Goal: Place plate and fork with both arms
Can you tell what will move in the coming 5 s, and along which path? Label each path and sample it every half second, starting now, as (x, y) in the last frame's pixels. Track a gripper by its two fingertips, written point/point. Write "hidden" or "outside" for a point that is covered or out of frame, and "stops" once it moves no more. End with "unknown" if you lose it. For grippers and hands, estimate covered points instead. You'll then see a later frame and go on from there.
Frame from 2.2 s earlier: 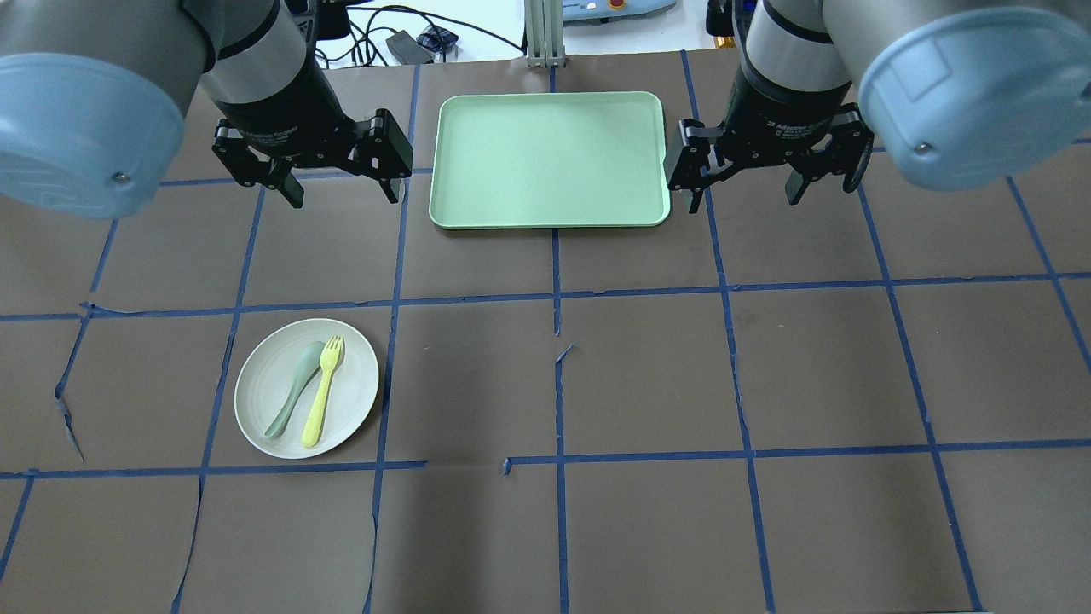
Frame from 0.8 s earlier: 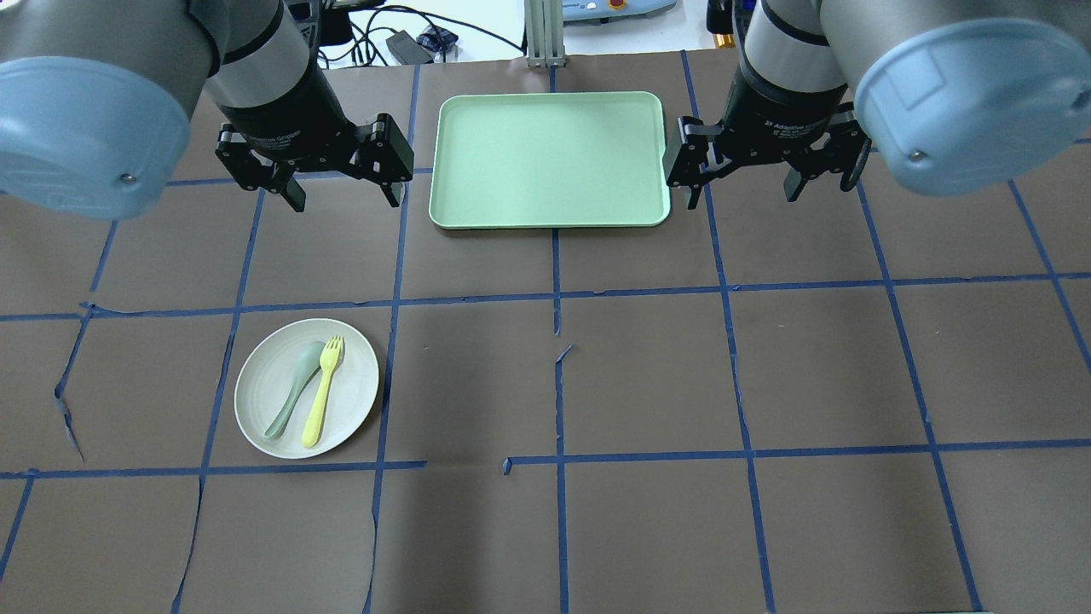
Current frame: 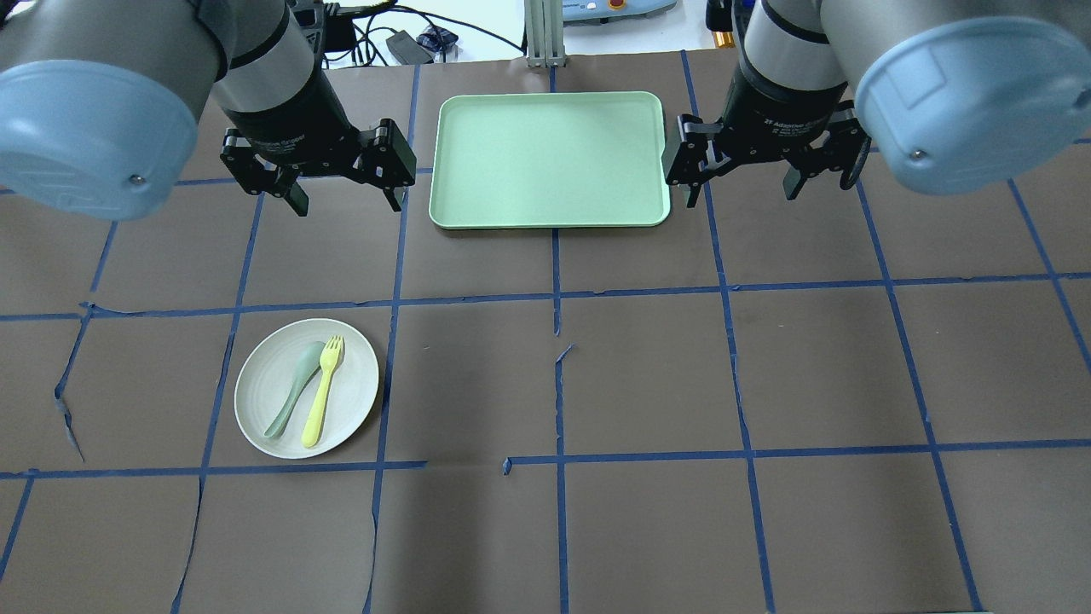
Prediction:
white round plate: (307, 387) (307, 387) (307, 387) (307, 387) (307, 387) (306, 387) (302, 374) (313, 309) (361, 237) (431, 178) (504, 126)
yellow plastic fork: (322, 391) (322, 391) (322, 391) (322, 391) (322, 391) (322, 390) (319, 378) (330, 311) (379, 240) (446, 183) (516, 130)
pale green spoon: (297, 385) (297, 385) (297, 385) (297, 385) (297, 385) (296, 385) (291, 373) (301, 312) (351, 247) (422, 190) (494, 138)
robot's left gripper: (309, 208)/(395, 202) (300, 210)/(385, 203) (194, 254)/(270, 248) (179, 325)/(243, 318) (214, 370)/(263, 370) (235, 386)/(257, 387) (238, 377)/(241, 377) (238, 313)/(241, 312) (303, 237)/(306, 236) (387, 169)/(389, 169) (459, 136)/(461, 135)

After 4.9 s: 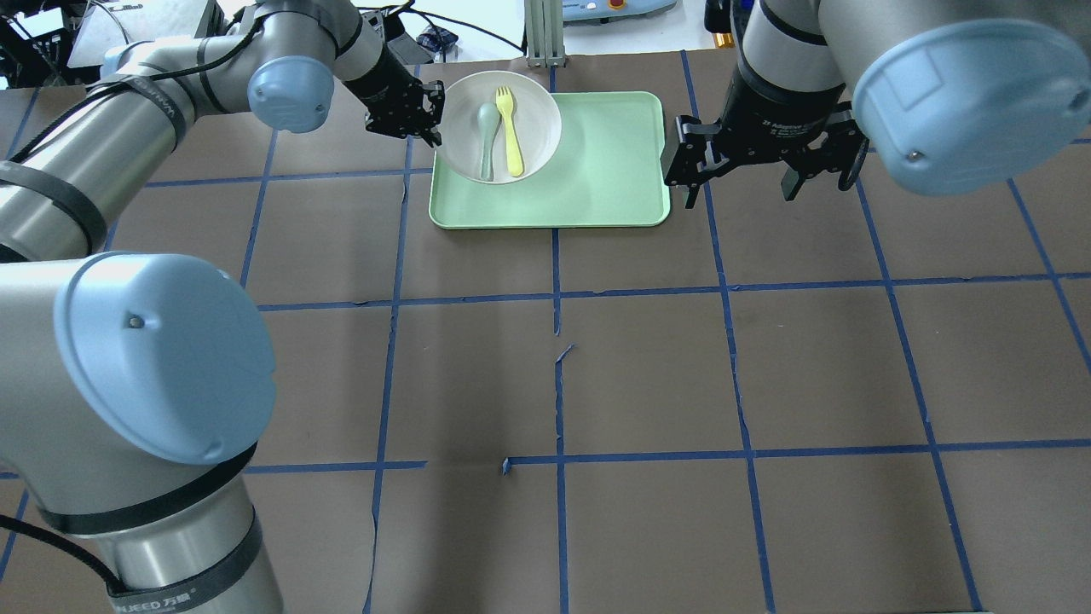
white round plate: (498, 126) (548, 130) (552, 142) stops
yellow plastic fork: (510, 130) (558, 135) (563, 145) stops
pale green spoon: (488, 138) (538, 142) (542, 150) stops
robot's left gripper: (452, 137)/(454, 136) (491, 146)/(493, 145) (490, 151)/(499, 147) (442, 140)/(492, 120) (359, 161)/(421, 145) (301, 190)/(380, 177) (296, 207)/(383, 197) (300, 216)/(386, 206) stops
robot's right gripper: (695, 198)/(785, 192) (694, 198)/(784, 193) (694, 198)/(785, 192) (695, 198)/(786, 192) (696, 198)/(786, 192) (696, 199)/(787, 193) (696, 200)/(786, 193) (662, 181)/(743, 173) (605, 123)/(671, 116) (572, 124)/(631, 118) (566, 129)/(619, 126)

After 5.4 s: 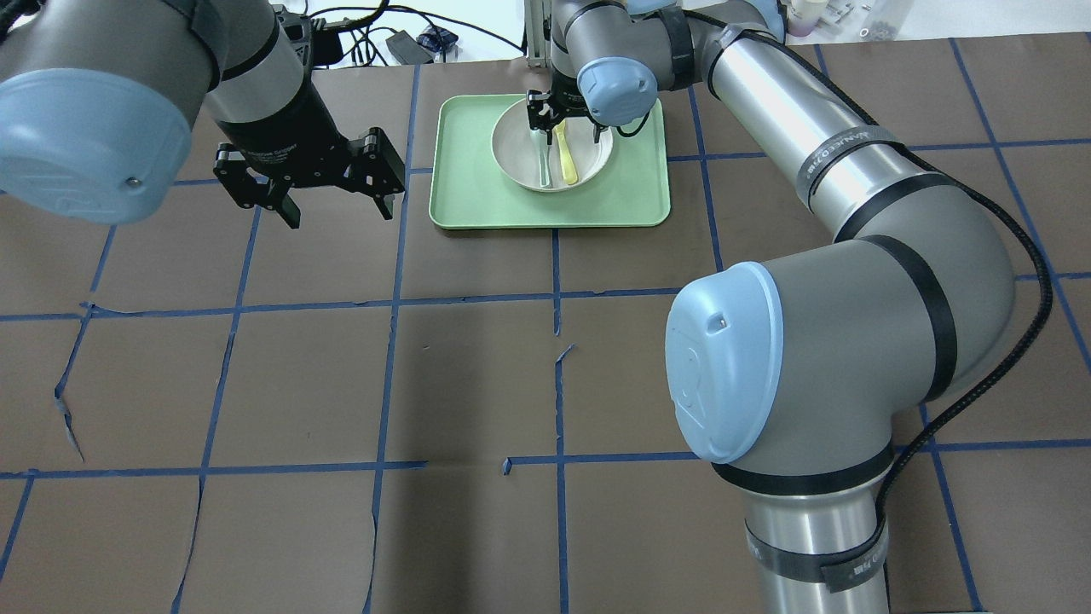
yellow plastic fork: (563, 145) (563, 145) (563, 145) (564, 145) (571, 145) (596, 132) (621, 120) (628, 142) (631, 152) stops
robot's right gripper: (557, 137)/(600, 136) (563, 148)/(584, 147) (562, 157)/(583, 156) (565, 161)/(581, 159) (568, 162)/(581, 161) (574, 137)/(587, 136) (620, 128)/(633, 128) (634, 159)/(647, 159) (630, 155)/(674, 152) (676, 187)/(746, 178) (704, 214)/(788, 205)

